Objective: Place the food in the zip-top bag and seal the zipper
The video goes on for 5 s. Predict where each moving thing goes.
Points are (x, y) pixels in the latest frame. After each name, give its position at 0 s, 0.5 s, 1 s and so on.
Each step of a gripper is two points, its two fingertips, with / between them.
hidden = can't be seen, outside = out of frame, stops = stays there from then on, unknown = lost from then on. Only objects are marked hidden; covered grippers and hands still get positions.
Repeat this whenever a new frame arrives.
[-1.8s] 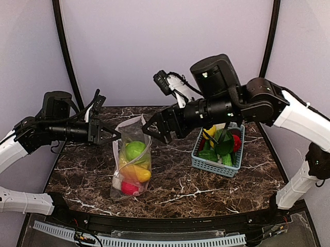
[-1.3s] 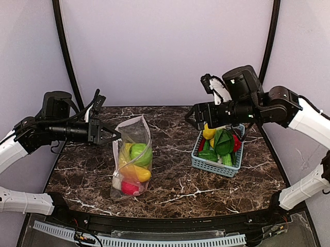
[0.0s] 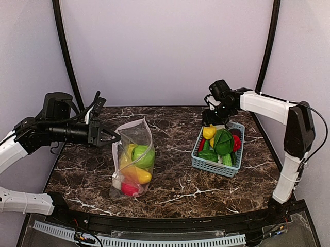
yellow lemon: (209, 132) (208, 133) (208, 133) (208, 130) (212, 120) (216, 120) (208, 116) (173, 119) (140, 142) (134, 153) (131, 157)
right gripper: (205, 125)/(213, 126) (204, 130)/(213, 130) (203, 132)/(213, 131) (205, 129)/(212, 129) (209, 115)/(213, 119) (214, 112)/(214, 116) (208, 109)/(207, 112) (173, 111)/(172, 115) (137, 134)/(136, 139) (131, 146)/(130, 152) (129, 147)/(129, 153)

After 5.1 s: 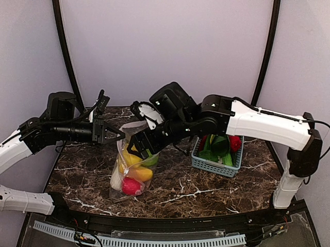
clear zip-top bag: (136, 160) (136, 160) (136, 160) (146, 153) (157, 145) (163, 139) (161, 134) (161, 134) (160, 134) (152, 141) (139, 153)
yellow lemon: (130, 157) (130, 157) (130, 157) (140, 154) (149, 151) (154, 145) (151, 137) (150, 137) (148, 134) (142, 135) (133, 144)
round green fruit: (147, 156) (147, 156) (147, 156) (157, 152) (167, 148) (172, 142) (169, 136) (168, 136) (166, 137) (156, 145) (143, 158)
round pinkish-red fruit: (131, 186) (131, 186) (130, 186) (147, 180) (164, 174) (172, 168) (168, 163) (168, 163) (160, 163) (141, 167) (123, 177)
yellow-orange mango: (139, 173) (138, 174) (138, 174) (149, 169) (160, 165) (165, 159) (160, 152) (160, 152) (154, 149) (140, 152) (125, 160)
left gripper: (125, 134)/(125, 137) (125, 134)/(125, 137) (125, 134)/(125, 137) (127, 133)/(127, 136) (129, 132)/(128, 135) (129, 136)/(129, 139) (129, 144)/(129, 147) (133, 140)/(133, 143) (134, 132)/(134, 134) (130, 125)/(130, 128) (124, 131)/(124, 133)
right gripper: (128, 146)/(128, 151) (144, 120)/(145, 124) (148, 134)/(149, 137) (155, 126)/(156, 129) (163, 118)/(163, 121) (166, 112)/(166, 115) (164, 109)/(164, 112) (164, 109)/(164, 112) (167, 105)/(168, 108) (181, 100)/(181, 104) (205, 110)/(206, 115)

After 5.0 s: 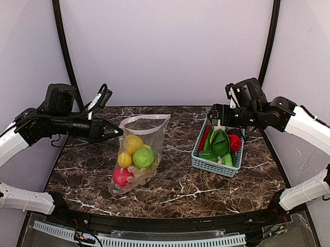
red bell pepper: (234, 143) (234, 143) (234, 143) (233, 143) (233, 144) (233, 144) (232, 144) (231, 141) (227, 124) (220, 108) (177, 107)
left gripper: (124, 131)/(123, 134) (120, 132)/(120, 134) (119, 132)/(119, 134) (120, 132)/(119, 135) (120, 133)/(120, 135) (120, 133)/(120, 135) (120, 133)/(120, 136) (120, 133)/(120, 136) (122, 134)/(121, 137) (123, 135)/(122, 139) (124, 138)/(123, 141)
right gripper: (208, 114)/(209, 119) (230, 124)/(232, 129) (231, 132)/(233, 137) (228, 136)/(232, 142) (231, 132)/(234, 138) (232, 132)/(235, 137) (227, 140)/(232, 148) (224, 140)/(230, 149) (224, 124)/(226, 131) (221, 110)/(220, 114) (180, 111)/(178, 116)

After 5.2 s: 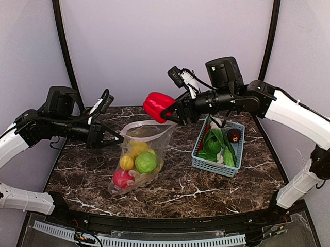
clear zip-top bag: (141, 156) (141, 156) (140, 156) (141, 156) (142, 156) (142, 156) (141, 157) (140, 157) (139, 157) (138, 160) (136, 164)
yellow lemon: (138, 148) (138, 149) (139, 150) (138, 151) (137, 152) (137, 152) (137, 152) (136, 152) (135, 152) (134, 153) (131, 156)
red bell pepper: (159, 107) (153, 123) (155, 130) (157, 139) (158, 147) (158, 147) (157, 148) (156, 149) (155, 150) (153, 151) (148, 148)
round green fruit: (146, 163) (146, 163) (145, 165) (145, 165) (144, 166) (144, 166) (143, 167) stops
round pinkish-red fruit: (123, 179) (122, 179) (121, 179) (121, 180) (120, 180) (120, 180) (119, 180) (118, 181) (117, 181) (116, 182) (119, 189)
yellow-orange mango: (127, 163) (126, 163) (125, 163) (125, 163) (125, 163) (125, 163) (124, 163) (122, 164) (122, 164) (121, 165) (121, 169)
right gripper: (163, 111)/(161, 116) (157, 127)/(156, 132) (161, 133)/(159, 139) (169, 130)/(169, 134) (177, 126)/(178, 129) (179, 127)/(179, 129) (178, 129)/(178, 131) (175, 131)/(176, 133) (173, 130)/(174, 133) (173, 133)/(174, 137) (179, 136)/(177, 145)

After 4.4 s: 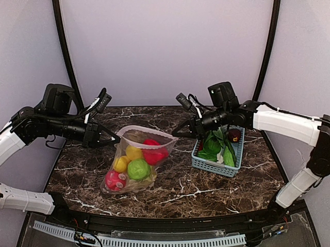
clear zip-top bag: (138, 159) (136, 163) (135, 166) (135, 166) (135, 165) (145, 152) (159, 149) (171, 158) (176, 156) (176, 152) (175, 151)
yellow lemon: (135, 153) (131, 155) (130, 157) (130, 158) (129, 158) (141, 146) (157, 143) (167, 149) (171, 147) (170, 145) (169, 143)
red bell pepper: (154, 151) (149, 149) (147, 148) (148, 151) (147, 150) (158, 140) (174, 141) (184, 152) (187, 153) (186, 149) (185, 147)
round green fruit: (139, 169) (141, 169) (142, 169) (141, 172) (140, 172) (150, 162) (160, 163) (173, 173) (179, 172) (179, 168) (181, 166)
round pinkish-red fruit: (115, 181) (119, 188) (120, 192) (119, 192) (119, 193) (132, 179) (144, 174) (154, 182) (160, 181) (160, 178) (162, 177)
yellow-orange mango: (121, 164) (121, 169) (121, 172) (121, 173) (121, 173) (131, 161) (144, 156) (157, 163) (162, 162) (162, 160) (163, 158)
left gripper: (121, 138)/(120, 142) (120, 136)/(119, 139) (120, 136)/(119, 139) (119, 139)/(119, 143) (119, 139)/(118, 142) (117, 137)/(117, 141) (124, 138)/(123, 141) (127, 142)/(130, 148) (133, 150)/(138, 159) (148, 153)/(150, 161) (155, 153)/(157, 158)
right gripper: (172, 133)/(173, 136) (178, 135)/(177, 143) (178, 136)/(175, 145) (167, 134)/(165, 140) (161, 133)/(161, 137) (171, 125)/(172, 128) (189, 129)/(189, 132) (197, 134)/(198, 138) (198, 129)/(199, 132) (197, 124)/(197, 127) (193, 122)/(194, 125)

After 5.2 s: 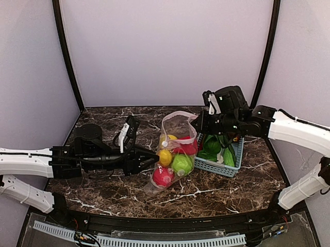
clear zip-top bag: (175, 150) (175, 150) (175, 150) (174, 148) (176, 155) (178, 169) (178, 174) (178, 176) (178, 178) (177, 181) (174, 183)
yellow lemon: (169, 143) (169, 143) (169, 143) (169, 143) (175, 149) (180, 162) (182, 167) (182, 169) (182, 171) (182, 175) (181, 178)
red bell pepper: (185, 146) (185, 146) (185, 146) (186, 146) (188, 158) (185, 176) (184, 182) (185, 185) (183, 187) (181, 189) (178, 192)
round green fruit: (182, 165) (182, 165) (182, 165) (177, 163) (174, 171) (166, 181) (164, 185) (164, 187) (163, 188) (161, 188) (158, 188)
round pinkish-red fruit: (163, 177) (163, 177) (163, 177) (159, 174) (154, 177) (149, 179) (148, 180) stops
yellow-orange mango: (164, 157) (164, 157) (164, 157) (160, 155) (160, 159) (162, 164) (163, 166) (163, 167) (163, 168) (162, 169) (161, 170)
left gripper: (156, 153)/(159, 158) (163, 150)/(164, 154) (170, 147)/(169, 150) (162, 140)/(161, 143) (153, 148)/(152, 151) (149, 155)/(148, 158) (148, 159)/(147, 162) (147, 161)/(146, 164) (145, 161)/(144, 164) (145, 160)/(144, 162) (144, 158)/(143, 161)
right gripper: (191, 122)/(192, 125) (191, 122)/(192, 124) (191, 121)/(192, 124) (200, 119)/(201, 122) (209, 107)/(203, 115) (168, 128)/(164, 141) (149, 142)/(146, 155) (142, 149)/(142, 156) (141, 152)/(142, 155) (145, 150)/(143, 161) (144, 149)/(143, 159)

